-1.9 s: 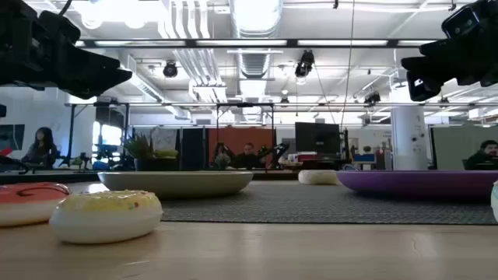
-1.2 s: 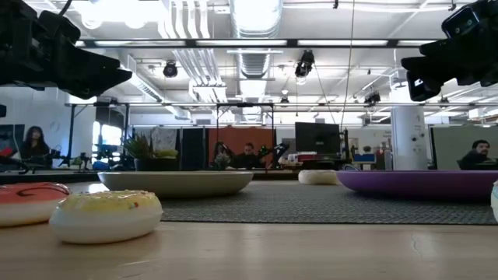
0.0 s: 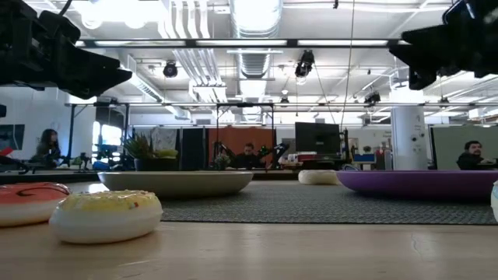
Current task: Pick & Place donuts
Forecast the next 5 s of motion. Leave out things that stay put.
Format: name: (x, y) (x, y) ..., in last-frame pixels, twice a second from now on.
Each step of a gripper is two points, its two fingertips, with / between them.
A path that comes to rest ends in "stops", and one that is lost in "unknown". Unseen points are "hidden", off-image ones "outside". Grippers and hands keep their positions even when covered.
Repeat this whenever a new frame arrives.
pale pink frosted donut: (319, 177) (319, 177) (319, 177) (318, 177) (317, 177) (316, 177) (314, 176) (312, 177) (327, 172) (345, 170) (369, 172)
robot's right gripper: (397, 40)/(388, 50) (392, 96)/(395, 109) (362, 65)/(366, 77) (329, 127)/(343, 134) (318, 171)/(340, 181) (321, 172)/(335, 176) (321, 170)/(325, 171) (312, 168)/(330, 174) (320, 180)/(328, 182) (349, 146)/(349, 146) (390, 158)/(391, 158)

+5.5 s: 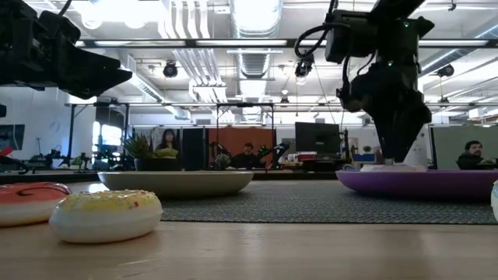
pale pink frosted donut: (394, 173) (394, 174) (394, 174) (394, 174) (394, 174) (394, 174) (394, 174) (401, 174) (408, 174) stops
pink striped donut: hidden hidden hidden hidden hidden hidden (470, 148) (478, 158) (486, 168) stops
robot's right gripper: (388, 157)/(398, 161) outside outside outside outside outside (478, 139)/(479, 139) outside (496, 91)/(474, 114) outside/(476, 147) outside

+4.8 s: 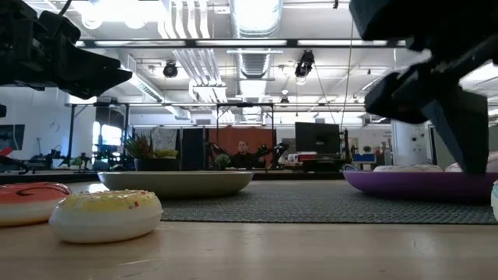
blue donut with chocolate drizzle: (496, 201) (496, 200) (470, 176) (444, 152) (440, 159) (434, 158) stops
robot's left gripper: (127, 78)/(119, 71) (127, 79)/(119, 71) (127, 79)/(119, 71) (127, 79)/(119, 71) (127, 79)/(119, 71) (128, 61)/(119, 50) (121, 23)/(111, 1) (132, 82)/(133, 62) (108, 145)/(122, 131) (121, 162)/(137, 153) (129, 173)/(143, 165)
robot's right gripper: outside/(481, 171) outside outside (441, 142)/(442, 142) (434, 146)/(444, 153) (332, 83)/(348, 92) (274, 112)/(293, 120) (255, 119)/(271, 127) (249, 129)/(264, 138) stops

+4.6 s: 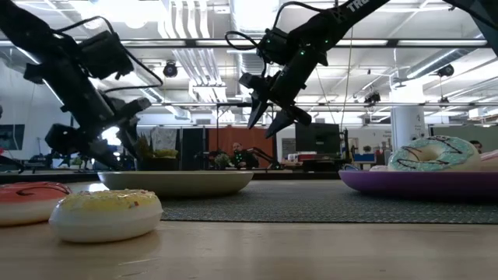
small white and yellow donut: hidden hidden hidden (170, 125) (156, 166) hidden hidden hidden hidden hidden hidden
robot's left gripper: (126, 163)/(141, 154) (127, 177)/(141, 170) (143, 174)/(145, 173) (170, 122)/(170, 122) (158, 158)/(159, 158) (138, 148)/(145, 142) (124, 119)/(133, 113) (150, 137)/(159, 131) (174, 159)/(182, 156) (180, 174)/(186, 172) (187, 160)/(187, 160)
robot's right gripper: (249, 129)/(264, 137) (249, 129)/(264, 138) (249, 128)/(264, 137) (251, 120)/(265, 129) (252, 121)/(266, 130) (246, 116)/(260, 126) (218, 133)/(231, 145) (230, 129)/(242, 136) (249, 125)/(261, 130) (252, 127)/(265, 132) (248, 120)/(259, 126)

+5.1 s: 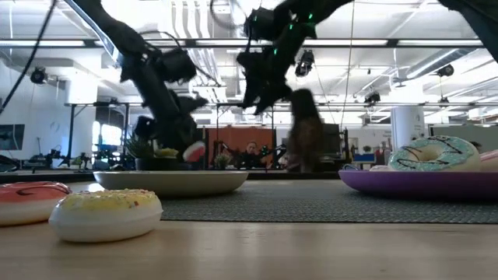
small red donut: (195, 152) (203, 91) (201, 67) (201, 64) (202, 60) (203, 61) (205, 64) (206, 68) (210, 82) (225, 97) (223, 127)
robot's left gripper: (191, 148)/(191, 148) (201, 90)/(201, 90) (198, 70)/(198, 70) (198, 66)/(198, 66) (200, 64)/(200, 64) (201, 67)/(201, 67) (201, 66)/(201, 66) (202, 72)/(203, 67) (202, 72)/(202, 66) (202, 81)/(203, 76) (182, 25)/(183, 21)
robot's right gripper: (245, 109)/(254, 115) (228, 45)/(225, 48) (224, 32)/(222, 34) (221, 30)/(219, 31) (214, 41)/(211, 40) (208, 49)/(205, 51) (205, 54)/(204, 54) (208, 56)/(206, 57) (214, 80)/(213, 80) (230, 86)/(230, 86) (221, 114)/(221, 114)

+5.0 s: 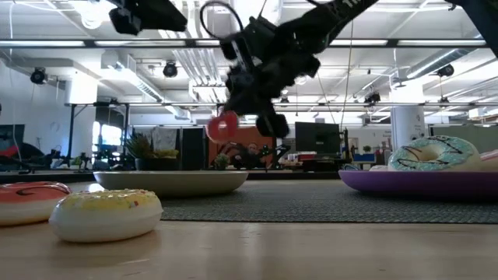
small red donut: (223, 127) (226, 150) (221, 165) (221, 170) hidden hidden hidden hidden hidden hidden hidden
beige plate: (171, 184) (171, 184) (171, 184) (173, 184) (180, 184) stops
robot's left gripper: (182, 25)/(183, 21) (179, 23)/(181, 20) (174, 29)/(176, 26) (170, 33)/(171, 30) (162, 45)/(164, 43) (116, 82)/(117, 80) (65, 138)/(67, 133) (16, 161)/(22, 153) outside outside outside
robot's right gripper: (221, 114)/(221, 114) (226, 141)/(226, 141) (208, 157)/(208, 157) (221, 168)/(225, 172) (220, 161)/(234, 169) (235, 104)/(245, 108) (269, 76)/(277, 80) (287, 62)/(291, 67) (306, 62)/(307, 65) (297, 65)/(299, 68) (294, 68)/(298, 71)

